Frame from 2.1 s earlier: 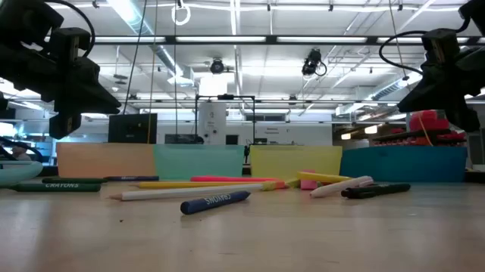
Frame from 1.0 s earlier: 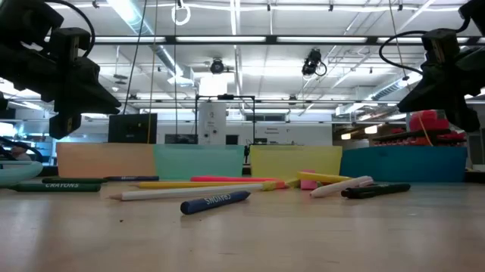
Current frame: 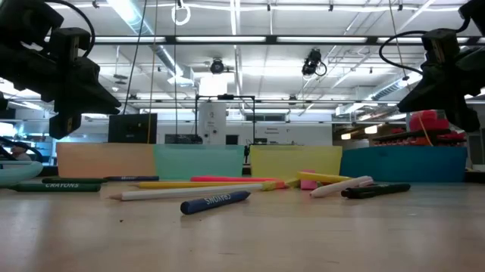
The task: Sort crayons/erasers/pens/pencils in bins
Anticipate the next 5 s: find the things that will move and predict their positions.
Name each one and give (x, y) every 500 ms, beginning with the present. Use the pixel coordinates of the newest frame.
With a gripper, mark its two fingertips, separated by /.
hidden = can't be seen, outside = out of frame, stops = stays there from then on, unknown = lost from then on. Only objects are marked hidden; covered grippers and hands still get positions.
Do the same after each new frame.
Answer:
robot's left gripper: (117, 113)/(119, 107) (121, 109)/(122, 103) (131, 13)/(129, 7) outside outside (209, 36)/(211, 32) (159, 61)/(158, 58) (151, 37)/(152, 33) (162, 9)/(164, 4) outside outside
robot's right gripper: (399, 110)/(401, 113) (399, 110)/(401, 113) (400, 114)/(401, 116) (400, 113)/(401, 116) (396, 108)/(398, 111) (388, 96)/(390, 99) (349, 14)/(349, 18) (327, 51)/(328, 54) (308, 104)/(306, 111) (315, 163)/(309, 165) (310, 183)/(313, 184)

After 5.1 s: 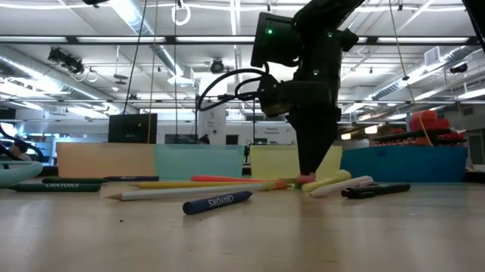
pink eraser: (306, 180) (306, 180) (305, 180) (304, 180) (299, 165) (314, 110) (354, 124) hidden hidden hidden hidden
pale pink pen: (342, 187) (342, 187) (342, 187) (344, 187) (352, 187) stops
robot's left gripper: outside outside outside outside outside outside outside outside (157, 2)/outside (170, 6)/outside (178, 3)/outside
robot's right gripper: (310, 183)/(314, 184) (307, 172)/(309, 174) (304, 140)/(288, 138) (323, 183)/(301, 180) (313, 181)/(308, 181) (319, 89)/(315, 90) (356, 118)/(359, 118) (386, 145)/(392, 144) (377, 138)/(391, 138) (346, 61)/(342, 77) (401, 150)/(380, 155)

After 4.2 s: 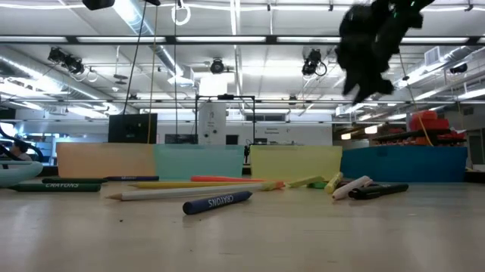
black pen: (379, 191) (379, 191) (379, 191) (377, 191) (365, 189) (309, 80) (288, 116) hidden hidden hidden hidden
pale pink pen: (352, 187) (352, 187) (352, 187) (348, 187) (332, 185) stops
robot's left gripper: (159, 4)/outside (178, 3)/outside (177, 0)/outside outside outside outside outside outside stops
robot's right gripper: (343, 96)/(352, 107) (362, 83)/(352, 96) (399, 165)/(380, 168) (403, 187)/(384, 187) (396, 194)/(393, 194) (316, 76)/(315, 77) (296, 131)/(297, 131) (296, 146)/(301, 148) (299, 95)/(301, 100) (318, 113)/(315, 118) (354, 170)/(345, 171)

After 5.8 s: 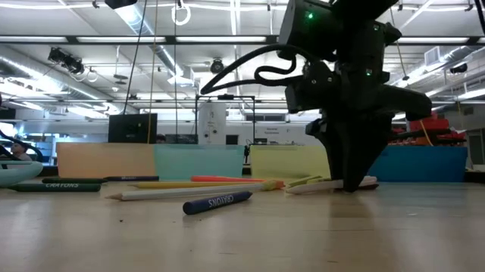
pale pink pen: (332, 185) (331, 177) (228, 183) (202, 193) stops
yellow pen: (329, 180) (329, 180) (330, 179) (329, 178) (332, 179) (338, 180) (326, 168) (315, 138) (300, 130) (299, 150) hidden
robot's right gripper: (351, 197)/(341, 195) (362, 166)/(361, 166) (310, 78)/(311, 78) (313, 106)/(311, 109) (332, 168)/(323, 168) (349, 185)/(337, 184) (330, 185)/(327, 184) (308, 115)/(307, 116) (299, 134)/(301, 135) (297, 150)/(300, 151) (289, 133)/(300, 139)

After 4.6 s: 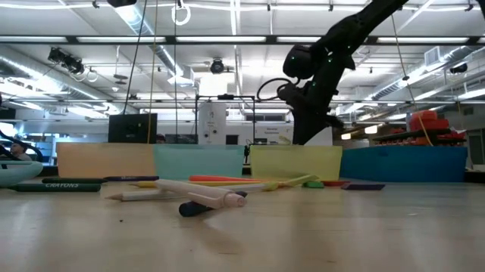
pale pink pen: (202, 193) (202, 193) (202, 193) (202, 193) (202, 193) (202, 193) (204, 193) (215, 189) (255, 118) (279, 55) (288, 102)
dark blue crayon: (212, 203) (212, 203) (212, 203) (212, 203) (212, 203) (212, 203) (213, 203) (213, 203) (201, 202) (179, 199) (179, 199)
robot's right gripper: (294, 145)/(299, 147) (285, 120)/(296, 128) (301, 65)/(312, 78) (296, 33)/(317, 60) (218, 50)/(245, 76) (166, 133)/(202, 151) (169, 190)/(206, 200) (192, 204)/(207, 206) (208, 131)/(214, 134) (267, 61)/(269, 62) (282, 101)/(284, 102)

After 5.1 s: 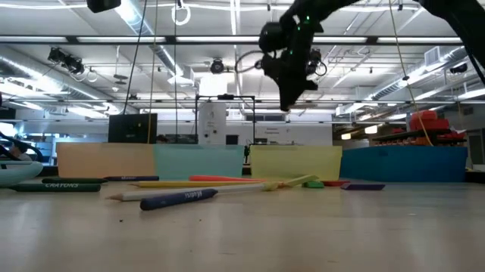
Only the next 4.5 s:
robot's left gripper: outside (165, 6)/(166, 5) (188, 11)/(188, 9) outside (277, 41)/(279, 38) (301, 114)/(310, 105) (303, 158)/(314, 151) (298, 161)/(308, 157) (297, 182)/(305, 179) (300, 186)/(306, 184)
robot's right gripper: (283, 110)/(285, 111) (286, 147)/(288, 148) (284, 122)/(289, 125) (293, 55)/(297, 61) (318, 16)/(322, 26) (343, 2)/(345, 13) (348, 5)/(348, 15) (348, 7)/(348, 16) stops

